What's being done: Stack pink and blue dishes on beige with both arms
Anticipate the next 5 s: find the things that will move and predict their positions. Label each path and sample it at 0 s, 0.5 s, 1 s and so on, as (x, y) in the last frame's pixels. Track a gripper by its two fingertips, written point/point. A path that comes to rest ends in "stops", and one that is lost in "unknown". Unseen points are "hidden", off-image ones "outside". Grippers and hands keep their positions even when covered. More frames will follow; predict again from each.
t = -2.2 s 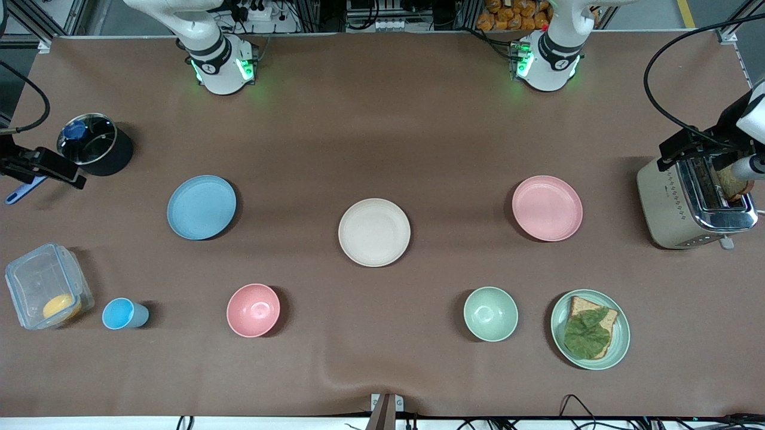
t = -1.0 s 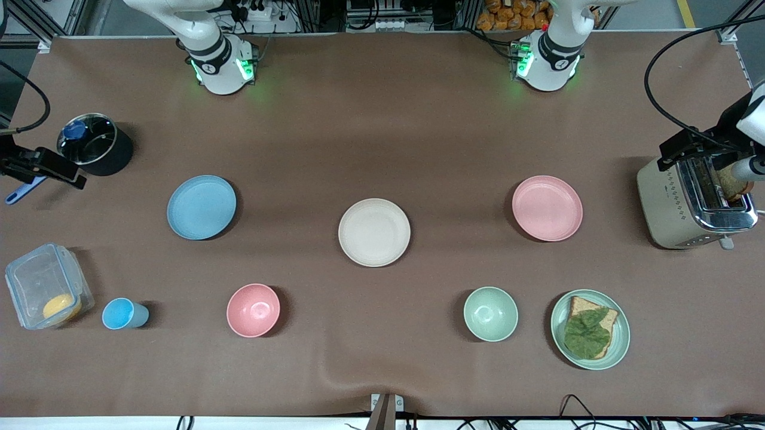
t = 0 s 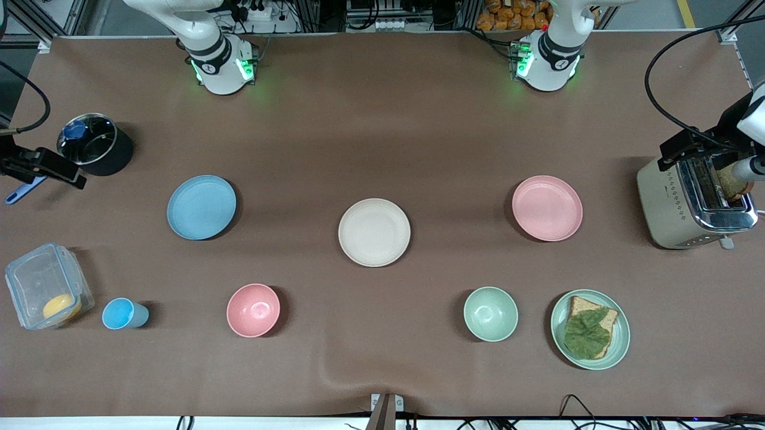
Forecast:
pink plate: (547, 208) (547, 208) (547, 208) (547, 208) (547, 208) (547, 208) (547, 208) (542, 209) (520, 216) (488, 221) (444, 224)
robot's left gripper: (662, 167)/(713, 165) (663, 167)/(713, 165) (661, 168)/(711, 166) (617, 204)/(658, 203) (590, 223)/(624, 230) (580, 217)/(610, 227) (565, 218)/(584, 226) (575, 224)/(577, 224) (570, 230)/(572, 231) (511, 230)/(513, 231) (427, 232)/(428, 233)
robot's right gripper: (36, 180)/(82, 184) (38, 179)/(84, 183) (54, 177)/(94, 185) (93, 204)/(127, 204) (132, 212)/(160, 208) (151, 216)/(177, 211) (165, 216)/(180, 212) (171, 212)/(172, 212) (165, 212)/(167, 211) (159, 214)/(161, 213) (155, 215)/(156, 215)

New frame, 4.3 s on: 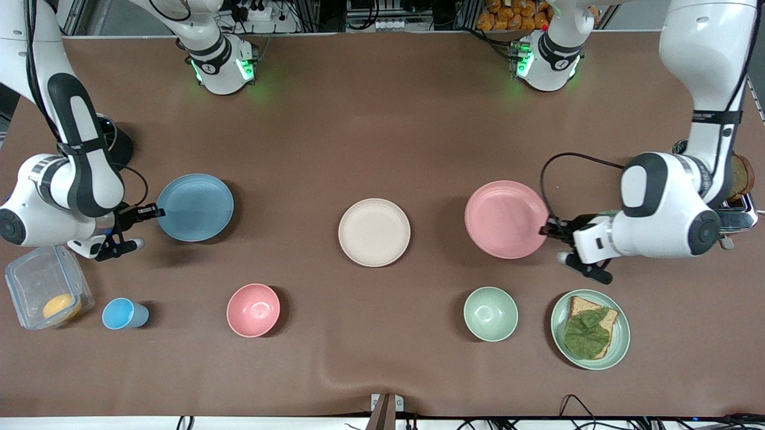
blue plate: (195, 208) (198, 208) (201, 208) (204, 208) (213, 208) (248, 210) (314, 215) (358, 218) (368, 221) (369, 225) (370, 228)
pink plate: (507, 220) (463, 223) (419, 226) (374, 229) stops
robot's left gripper: (541, 231)/(542, 232) (463, 231)/(465, 232) (408, 233)/(410, 233) (406, 234)/(408, 235) (395, 230)/(409, 234) (429, 245)/(463, 255) (534, 234)/(577, 240) (616, 198)/(665, 197) (642, 190)/(688, 186) (636, 173)/(682, 169) (633, 172)/(680, 169)
robot's right gripper: (161, 213)/(163, 212) (156, 214)/(158, 214) (153, 215)/(154, 215) (168, 213)/(170, 213) (175, 213)/(177, 212) (207, 213)/(209, 212) (278, 213)/(280, 213) (331, 216)/(332, 216) (334, 219)/(340, 219) (315, 234)/(340, 233) (229, 235)/(257, 237)

